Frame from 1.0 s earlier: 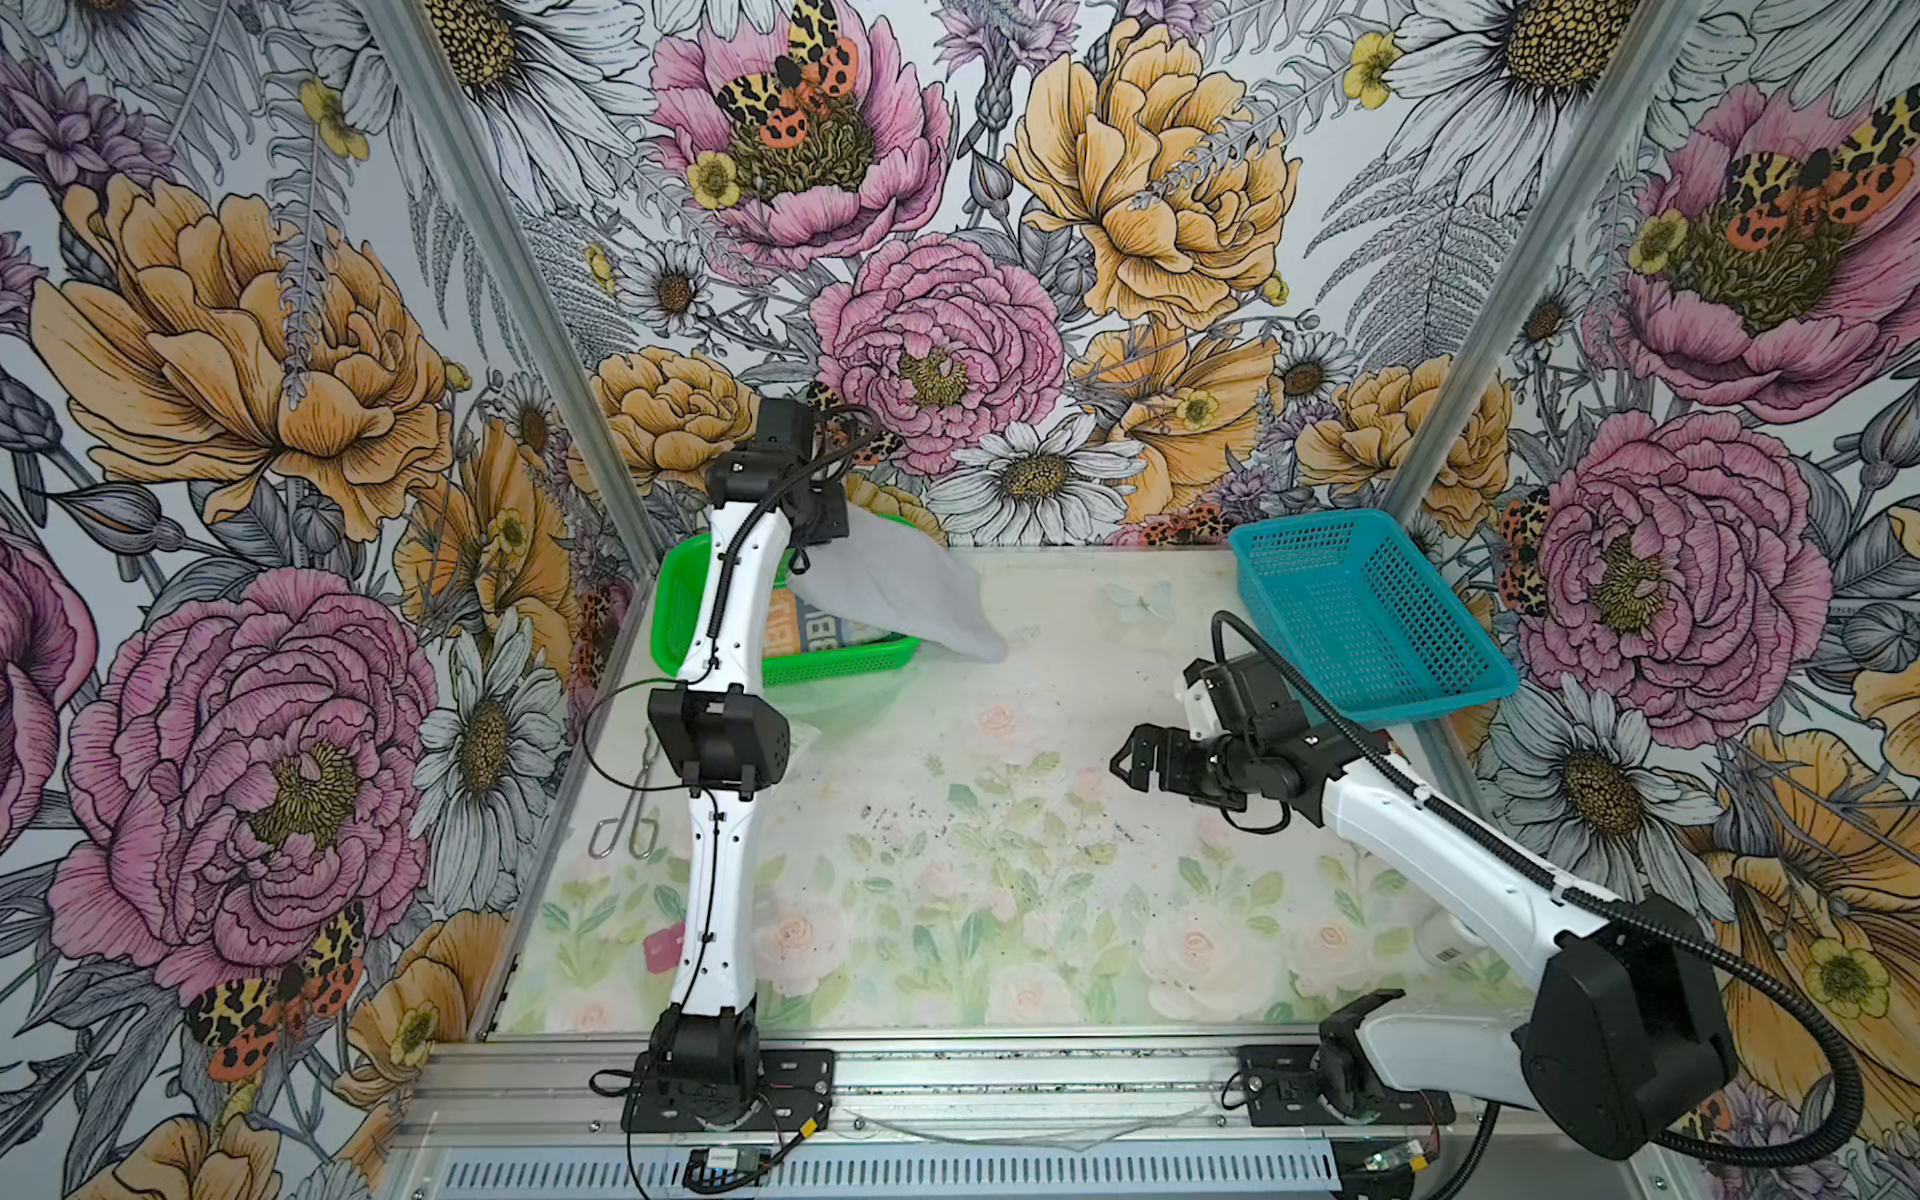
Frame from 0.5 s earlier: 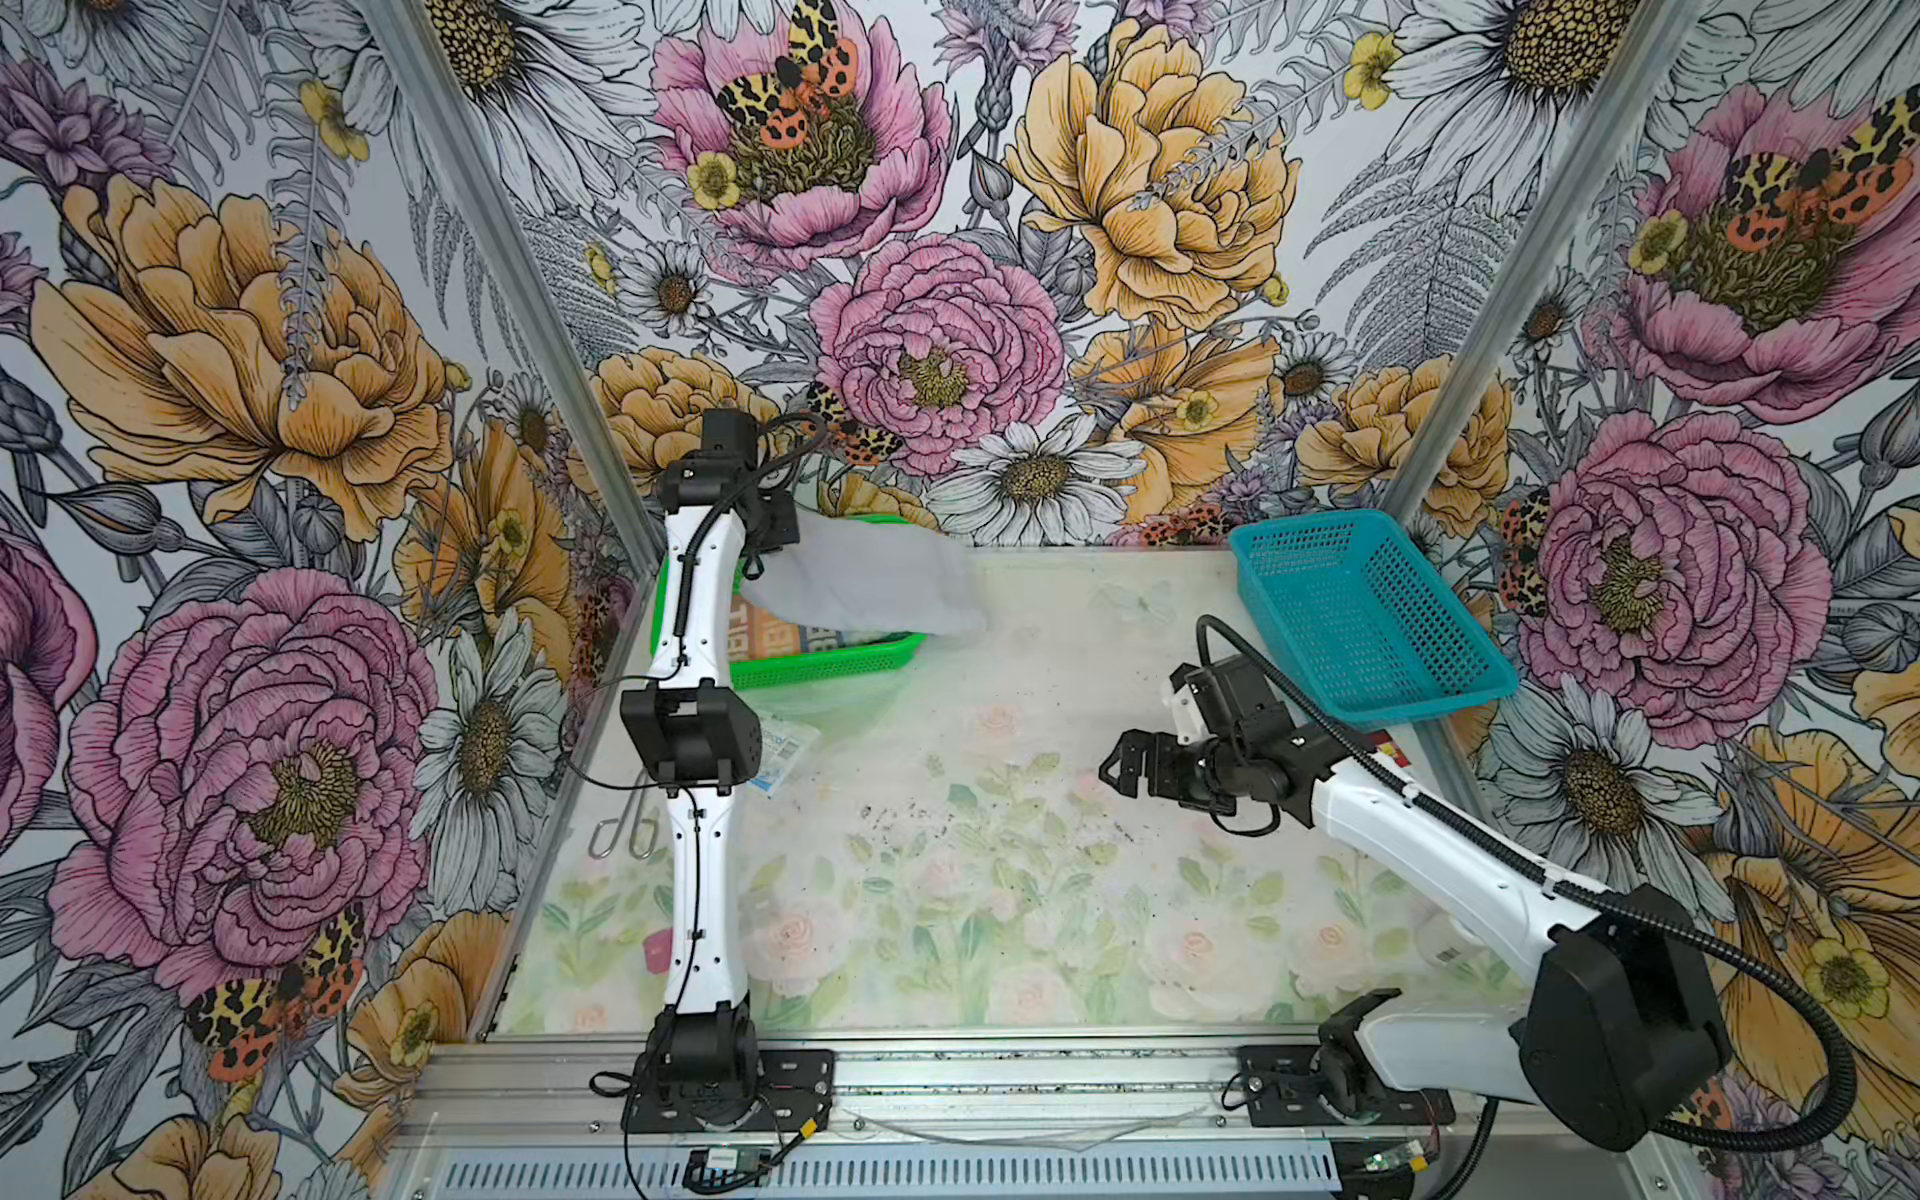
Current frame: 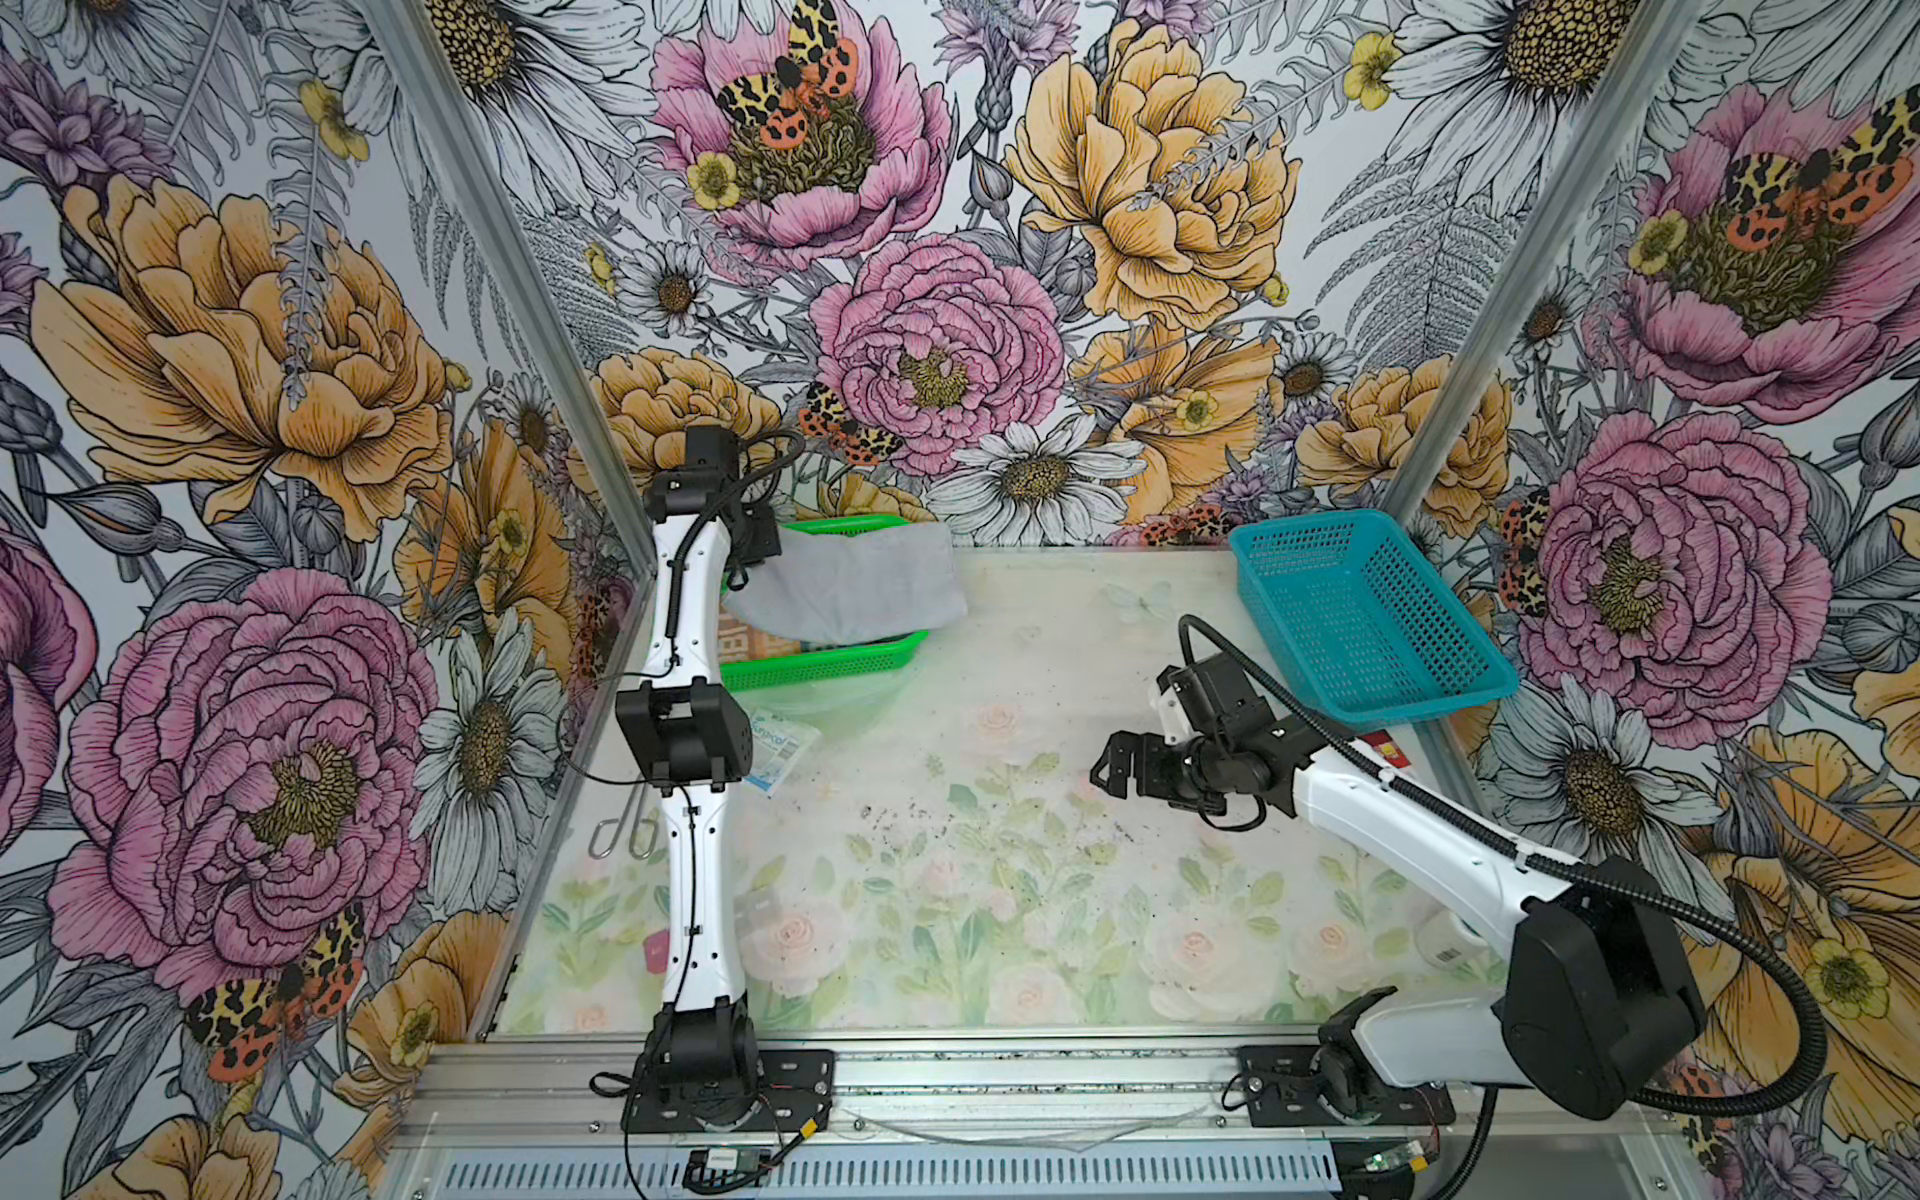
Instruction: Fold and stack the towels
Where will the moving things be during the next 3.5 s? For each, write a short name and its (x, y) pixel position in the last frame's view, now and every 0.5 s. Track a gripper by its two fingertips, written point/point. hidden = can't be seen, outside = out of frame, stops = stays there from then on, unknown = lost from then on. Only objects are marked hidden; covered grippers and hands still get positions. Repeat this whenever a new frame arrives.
gray towel: (846, 585) (810, 600) (795, 606) stops
left gripper: (732, 585)/(741, 585) (715, 587)/(726, 587) (708, 579)/(726, 585) (704, 601)/(740, 600) (681, 710)/(748, 691) (664, 749)/(734, 737) (697, 725)/(765, 715) (726, 714)/(789, 705)
right gripper: (1107, 792)/(1092, 774) (1101, 796)/(1086, 778) (1111, 782)/(1096, 762) (1165, 762)/(1153, 729) (1265, 780)/(1284, 736) (1288, 793)/(1329, 752) (1261, 759)/(1310, 735) (1257, 714)/(1314, 708)

